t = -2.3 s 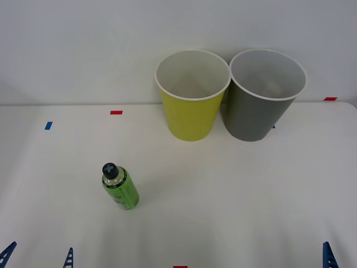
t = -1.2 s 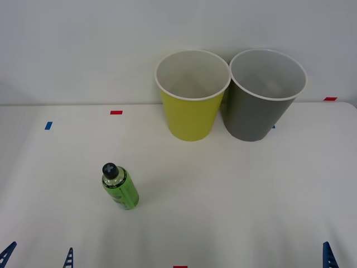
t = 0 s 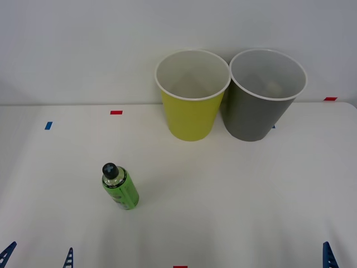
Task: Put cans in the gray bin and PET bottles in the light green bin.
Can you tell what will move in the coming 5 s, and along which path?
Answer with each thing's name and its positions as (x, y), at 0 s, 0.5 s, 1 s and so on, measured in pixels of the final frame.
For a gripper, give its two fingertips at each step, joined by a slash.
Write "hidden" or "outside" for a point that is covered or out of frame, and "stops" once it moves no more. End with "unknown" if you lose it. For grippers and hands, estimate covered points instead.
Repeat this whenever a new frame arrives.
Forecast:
robot's left gripper: (69, 251)/(17, 245) (69, 251)/(17, 245) (73, 255)/(23, 249) (76, 256)/(27, 244) (91, 244)/(51, 225) (110, 230)/(75, 206) (122, 209)/(90, 187) (135, 202)/(104, 180) (142, 191)/(112, 170) (144, 188)/(114, 168) (143, 188)/(114, 167)

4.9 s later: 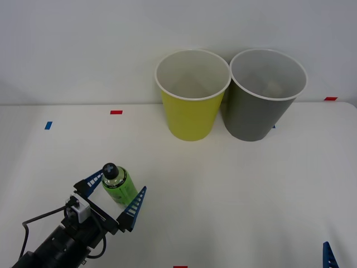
green PET bottle with black cap: (121, 188) (122, 189) (121, 190) (118, 180) (104, 161) (105, 125) (106, 89) (112, 55) (140, 31) (170, 22) (188, 22)
robot's left gripper: (144, 188)/(114, 168) (135, 182)/(121, 172) (132, 179)/(125, 175) (130, 170)/(123, 166) (119, 151)/(111, 146) (102, 108)/(93, 102) (109, 72)/(99, 66) (128, 42)/(119, 38) (155, 17)/(144, 13) (187, 7)/(177, 4) (200, 10)/(191, 7)

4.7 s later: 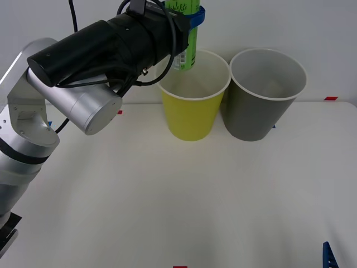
green PET bottle with black cap: (182, 21) (193, 22) (203, 25) (200, 83) (199, 102) stops
robot's left gripper: (196, 8)/(187, 5) (206, 11)/(197, 8) (218, 13)/(209, 10) (230, 17)/(201, 6) (209, 24)/(166, 8) (150, 58)/(104, 40) (130, 96)/(85, 80) (119, 138)/(75, 123) (114, 159)/(70, 142) (104, 198)/(60, 184) (92, 231)/(44, 223)

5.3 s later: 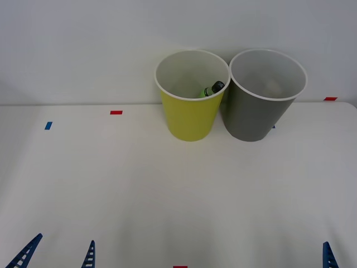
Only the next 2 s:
robot's left gripper: (90, 244)/(42, 237) (86, 258)/(36, 253) (84, 262)/(34, 257) stops

